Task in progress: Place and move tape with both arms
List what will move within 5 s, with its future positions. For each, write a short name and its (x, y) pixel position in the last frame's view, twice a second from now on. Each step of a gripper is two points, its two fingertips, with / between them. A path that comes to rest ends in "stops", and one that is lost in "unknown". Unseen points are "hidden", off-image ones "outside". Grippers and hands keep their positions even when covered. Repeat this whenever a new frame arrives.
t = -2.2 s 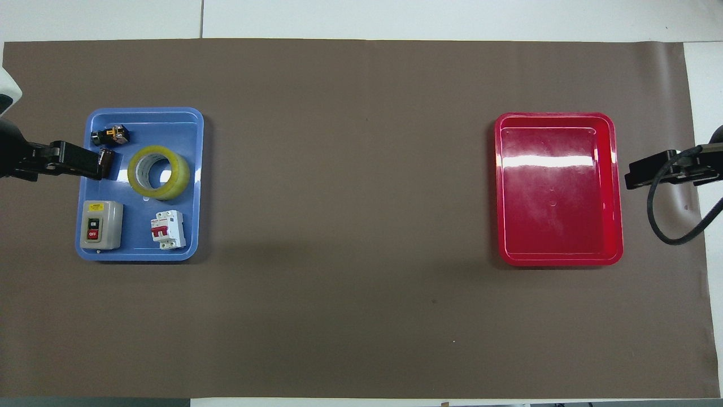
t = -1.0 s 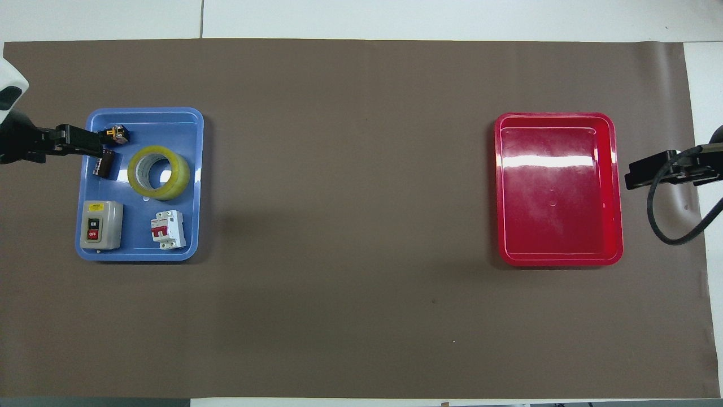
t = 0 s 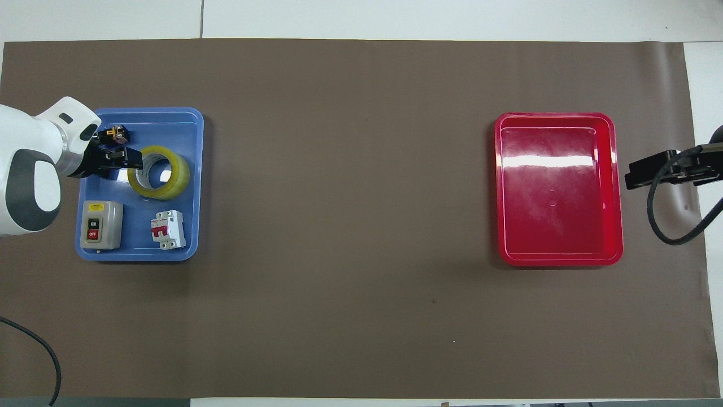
yellow tape roll: (158, 173) (158, 173) (174, 163) (244, 156) (344, 184) (343, 194) stops
robot's left gripper: (134, 161)/(98, 167) (134, 171)/(119, 174) (132, 159)/(123, 161) (247, 154)/(237, 156) (323, 183)/(314, 186) (334, 189)/(312, 198) (261, 153)/(215, 173) (113, 177)/(54, 184) (88, 189)/(23, 194) (98, 200)/(34, 203) (95, 200)/(32, 203)
robot's right gripper: (696, 177)/(632, 181) (696, 177)/(632, 181) (696, 177)/(632, 181) (696, 177)/(632, 181) (697, 176)/(633, 180) (702, 174)/(637, 177) (693, 178)/(629, 182) (540, 167)/(485, 175) (405, 177)/(360, 183) (386, 183)/(347, 192) (375, 187)/(355, 194)

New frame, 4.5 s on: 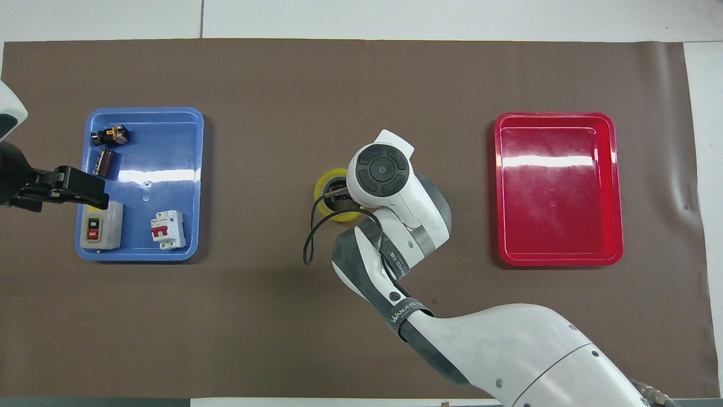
yellow tape roll: (340, 194) (343, 198) (374, 186) (464, 162) (543, 181) (559, 199) stops
robot's left gripper: (98, 200)/(35, 203) (95, 200)/(31, 204) (86, 199)/(23, 205) (88, 199)/(25, 204) (99, 196)/(38, 200) (102, 190)/(41, 194) (95, 188)/(33, 193) stops
robot's right gripper: (386, 183)/(347, 193) (375, 187)/(355, 194) (377, 189)/(369, 192) (510, 147)/(500, 150) (567, 175)/(558, 179) (577, 187)/(569, 191) (579, 186)/(571, 190) (586, 183)/(565, 193) (627, 175)/(575, 181) outside/(660, 173) (718, 181)/(649, 179)

